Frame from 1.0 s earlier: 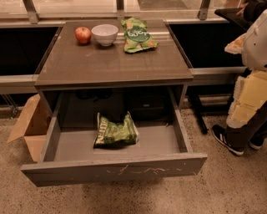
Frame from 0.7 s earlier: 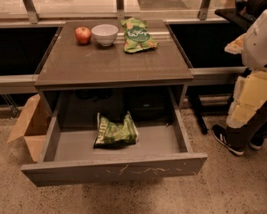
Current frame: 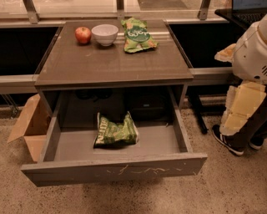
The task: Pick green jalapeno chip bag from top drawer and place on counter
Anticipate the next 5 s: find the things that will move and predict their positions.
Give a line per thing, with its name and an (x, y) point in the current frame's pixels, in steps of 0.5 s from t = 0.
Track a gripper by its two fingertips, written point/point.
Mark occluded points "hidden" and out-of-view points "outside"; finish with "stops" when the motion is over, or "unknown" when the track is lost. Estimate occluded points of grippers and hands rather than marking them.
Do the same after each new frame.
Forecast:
robot gripper: (215, 57)/(224, 132) (203, 64)/(216, 137) (194, 68)/(209, 138) (183, 72)/(199, 137) (167, 75)/(183, 137) (155, 83)/(169, 140) (142, 90)/(155, 143) (131, 96)/(143, 145) (123, 99)/(136, 146) (115, 103)/(130, 148) (111, 109)/(127, 150)

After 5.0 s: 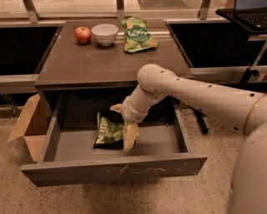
green jalapeno chip bag: (116, 132) (115, 133) (115, 134) (120, 128) (126, 112) (130, 107) (132, 95) (135, 75) (139, 51) (140, 44) (141, 41)
robot gripper: (111, 109)/(127, 150) (112, 121)/(121, 147) (114, 129)/(118, 139) (120, 122)/(123, 127) (128, 105)/(131, 111) (132, 101)/(135, 107) (135, 88)/(139, 95) (138, 68)/(142, 76) (145, 43)/(147, 54) (147, 37)/(148, 46) (148, 34)/(148, 43)

